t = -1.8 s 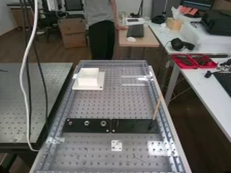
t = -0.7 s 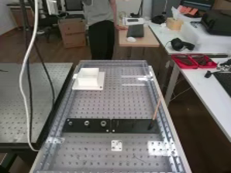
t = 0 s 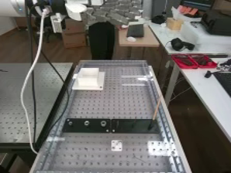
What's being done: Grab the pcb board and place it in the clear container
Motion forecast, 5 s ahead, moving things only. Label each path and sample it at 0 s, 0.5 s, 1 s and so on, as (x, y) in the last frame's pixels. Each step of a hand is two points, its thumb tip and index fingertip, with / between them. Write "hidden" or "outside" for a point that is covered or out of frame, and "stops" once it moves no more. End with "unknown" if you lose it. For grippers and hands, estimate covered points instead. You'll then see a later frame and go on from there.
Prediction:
five-fingered robot hand: (125, 2)/(141, 3) (122, 21)/(142, 22) (114, 49)/(131, 58) (107, 64)/(128, 83) (110, 74)/(122, 96) (115, 86)/(120, 108) (116, 93)/(117, 112) (116, 103)/(115, 120) (118, 109)/(118, 125) (120, 111)/(119, 126) (120, 113)/(118, 127)
human hand in black glove on the left: outside outside (110, 1)/(114, 3) (111, 5)/(114, 9) (113, 8)/(116, 13) (114, 12)/(116, 17) (114, 16)/(116, 21) (115, 19)/(116, 24) (116, 21)/(116, 26) (117, 22)/(117, 27) (117, 23)/(117, 28)

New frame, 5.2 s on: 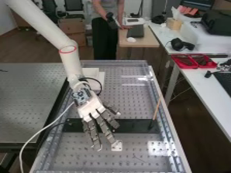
five-fingered robot hand: (119, 114)/(118, 127) (119, 116)/(116, 129) (120, 115)/(118, 127) (121, 109)/(119, 122) (122, 99)/(122, 110) (124, 90)/(124, 100) (124, 93)/(125, 104) (124, 100)/(124, 112) (123, 105)/(121, 117) (121, 111)/(120, 123) (121, 114)/(120, 125)
human hand in black glove on the left: (117, 23)/(117, 29) (116, 24)/(116, 29) (117, 22)/(117, 27) (118, 18)/(118, 23) (117, 12)/(119, 16) (118, 10)/(120, 14) (118, 14)/(120, 18) (118, 17)/(118, 22) (117, 18)/(117, 23) (117, 19)/(116, 24) (117, 20)/(116, 25)

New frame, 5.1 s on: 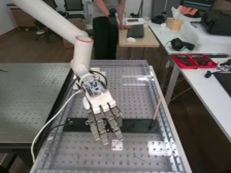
five-fingered robot hand: (121, 114)/(120, 126) (120, 116)/(119, 128) (120, 117)/(119, 128) (120, 118)/(119, 126) (119, 119)/(119, 123) (120, 113)/(121, 116) (122, 105)/(124, 107) (129, 76)/(132, 77) (136, 62)/(140, 63) (141, 61)/(146, 62) (142, 67)/(148, 67)
human hand in black glove on the left: (117, 20)/(116, 25) (117, 21)/(116, 26) (117, 21)/(116, 26) (117, 22)/(116, 26) (117, 22)/(117, 26) (118, 18)/(119, 22) (119, 13)/(121, 16) (120, 7)/(123, 9) (122, 6)/(125, 8) (123, 9)/(126, 12) (123, 12)/(126, 14)

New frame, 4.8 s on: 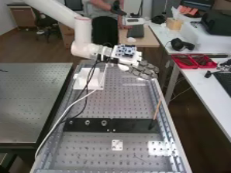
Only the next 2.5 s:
five-fingered robot hand: (142, 65)/(147, 65) (141, 68)/(149, 70) (135, 45)/(143, 57) (126, 31)/(136, 42) (118, 23)/(131, 30) (114, 22)/(130, 28)
human hand in black glove on the left: (123, 12)/(126, 14) (122, 12)/(126, 14) (118, 3)/(121, 5) outside outside outside

